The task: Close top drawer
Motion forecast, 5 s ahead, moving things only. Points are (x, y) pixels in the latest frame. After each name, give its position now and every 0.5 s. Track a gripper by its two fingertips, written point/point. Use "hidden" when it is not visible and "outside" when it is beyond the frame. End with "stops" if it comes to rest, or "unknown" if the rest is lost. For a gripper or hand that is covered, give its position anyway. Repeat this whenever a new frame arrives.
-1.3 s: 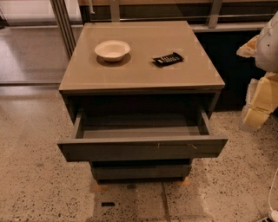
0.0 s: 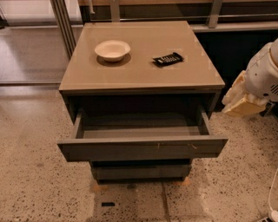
gray drawer: (142, 134) (142, 134) (142, 134) (142, 134) (142, 134) (142, 134) (142, 134) (142, 134) (142, 131) (142, 126) (142, 121)
robot gripper: (223, 102)/(223, 112) (209, 122)/(210, 128) (198, 139)/(199, 143) (197, 143)/(198, 147) (196, 147)/(197, 150) (195, 151)/(196, 154) (194, 155)/(195, 158) (190, 149)/(191, 152) (185, 143)/(186, 146) (182, 136)/(182, 140) (181, 127)/(181, 131)

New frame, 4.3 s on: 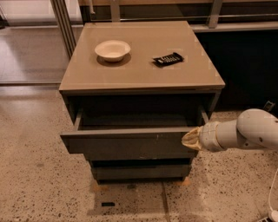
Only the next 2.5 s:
gray drawer: (142, 128) (142, 123) (142, 118) (141, 115) stops
robot gripper: (182, 139)/(182, 143) (181, 130)/(181, 134) (180, 121)/(181, 125) (178, 117)/(178, 120) stops

